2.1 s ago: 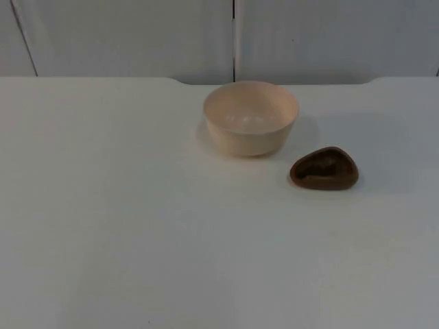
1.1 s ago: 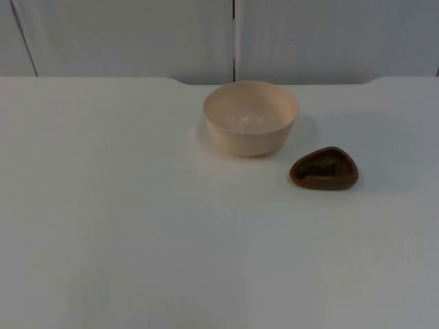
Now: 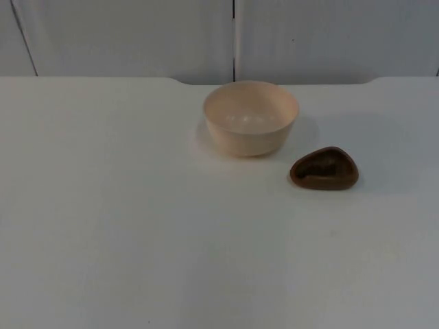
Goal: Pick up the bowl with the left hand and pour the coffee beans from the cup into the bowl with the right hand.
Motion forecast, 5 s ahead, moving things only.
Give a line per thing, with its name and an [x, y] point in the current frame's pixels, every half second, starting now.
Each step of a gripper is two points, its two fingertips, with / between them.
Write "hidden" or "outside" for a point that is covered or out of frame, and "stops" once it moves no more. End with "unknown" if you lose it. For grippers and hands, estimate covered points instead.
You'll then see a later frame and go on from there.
peach plastic bowl: [251, 118] [251, 118] [251, 118] [251, 118] [251, 118] [251, 118] [251, 118] [251, 118] [251, 117] [248, 110] [242, 97]
robot's left gripper: outside outside outside/[37, 5] [56, 39]/[119, 21] [135, 60]/[193, 41] [168, 63]/[220, 32] [168, 108]/[216, 80] [178, 150]/[224, 123] [187, 150]/[228, 121] [203, 137]/[216, 128] [212, 128]/[212, 128]

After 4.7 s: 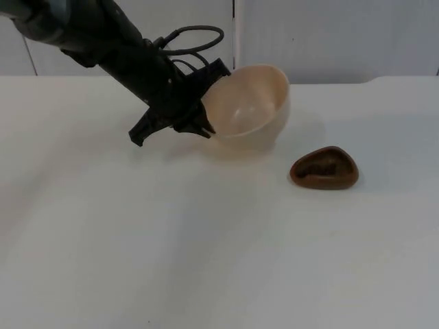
peach plastic bowl: [246, 106] [239, 91] [205, 97] [182, 127] [240, 212] [263, 231] [264, 230] stops
robot's left gripper: [210, 132]/[211, 131] [206, 110]/[206, 109] [151, 99]/[151, 99] [121, 122]/[122, 122] [172, 208]/[173, 208] [203, 212]/[204, 212] stops

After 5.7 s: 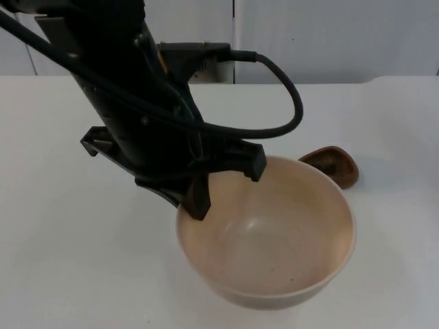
brown triangular wooden cup: [324, 169] [324, 169] [324, 169] [324, 169] [324, 169] [324, 169] [324, 166] [323, 164] [327, 149] [338, 113] [364, 93]
dark coffee beans: [318, 169] [318, 169] [318, 169] [318, 169] [318, 169] [318, 169] [317, 167] [317, 164] [319, 151] [327, 116] [352, 97]
robot's right gripper: outside [418, 41]/outside [380, 86]/outside [354, 119]/[412, 108] [339, 145]/[390, 134] [332, 163]/[373, 156] [332, 170]/[361, 166] [339, 165]/[347, 163] [340, 153]/[347, 152] [357, 110]/[365, 108] [372, 52]/[380, 52]

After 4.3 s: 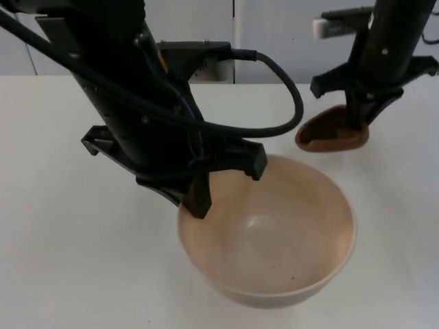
peach plastic bowl: [267, 231] [267, 231] [267, 231] [267, 231] [269, 227] [277, 211] [265, 199] stops
brown triangular wooden cup: [333, 130] [345, 88] [392, 100] [438, 112] [438, 114] [438, 115] [403, 69] [373, 72] [359, 64] [344, 43] [330, 40]
dark coffee beans: [324, 133] [333, 91] [380, 107] [428, 122] [425, 123] [425, 124] [385, 79] [353, 86] [338, 80] [324, 64] [312, 73]
robot's left gripper: [204, 212]/[205, 212] [204, 212]/[205, 212] [204, 212]/[205, 212] [204, 212]/[205, 212] [206, 208]/[207, 208] [213, 202]/[214, 202] [202, 195]/[202, 195] stops
robot's right gripper: [350, 128]/[356, 127] [363, 86]/[371, 85] [415, 39]/[423, 39] outside outside outside outside [390, 58]/[399, 53] [386, 41]/[395, 33] [361, 6]/outside outside

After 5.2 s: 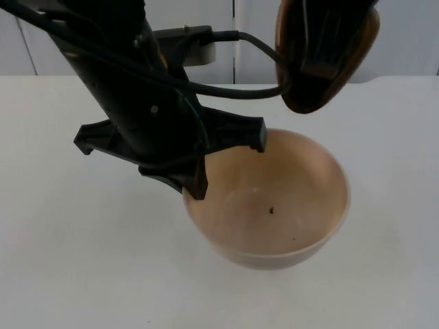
peach plastic bowl: [266, 199] [266, 199] [266, 198] [267, 197] [266, 197] [266, 198] [265, 198] [266, 196] [266, 196] [262, 197] [242, 194]
brown triangular wooden cup: [326, 45] [316, 25] [308, 10] [295, 6] [289, 3] [282, 1] [282, 0] [333, 26] [356, 74] [356, 69] [354, 64]
dark coffee beans: [309, 84] [287, 147] [261, 236] [261, 234] [260, 235] [258, 237] [258, 237] [259, 234] [259, 235] [254, 236] [234, 232]
robot's left gripper: [202, 193]/[203, 193] [202, 193]/[203, 193] [202, 193]/[203, 193] [203, 192]/[204, 192] [203, 191]/[203, 191] [202, 191]/[203, 191] [202, 191]/[203, 191] [203, 190]/[204, 190] [203, 190]/[204, 190] [201, 190]/[201, 190] [189, 183]/[189, 183]
robot's right gripper: [325, 9]/outside outside outside outside outside outside outside outside [366, 44]/[372, 36] [373, 54]/[380, 51] [369, 47]/[377, 44]

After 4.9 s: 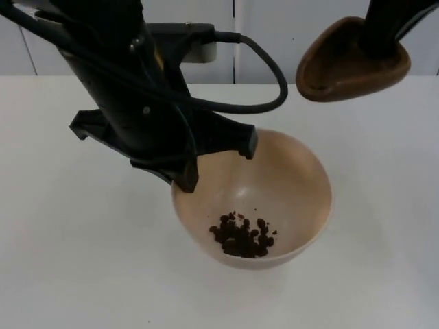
peach plastic bowl: [252, 199] [203, 177] [174, 193] [177, 204] [178, 209] stops
brown triangular wooden cup: [354, 61] [356, 78] [329, 130] [316, 160] [309, 183] [308, 191] stops
dark coffee beans: [243, 237] [200, 213] [175, 225] [177, 234] stops
robot's left gripper: [193, 186]/[193, 186] [150, 163]/[150, 163] [125, 185]/[125, 185] [130, 208]/[130, 208] [130, 208]/[131, 208] [129, 206]/[134, 206] [106, 199]/[158, 199] [96, 103]/[153, 100] [60, 19]/[126, 13] outside outside
robot's right gripper: [369, 48]/[376, 45] [387, 48]/[395, 46] [348, 121]/[356, 120] [329, 151]/[336, 150] [327, 181]/[333, 179] [325, 190]/[332, 188] [307, 183]/[345, 177] [317, 85]/[359, 78] [361, 29]/[409, 22] [433, 21]/outside outside

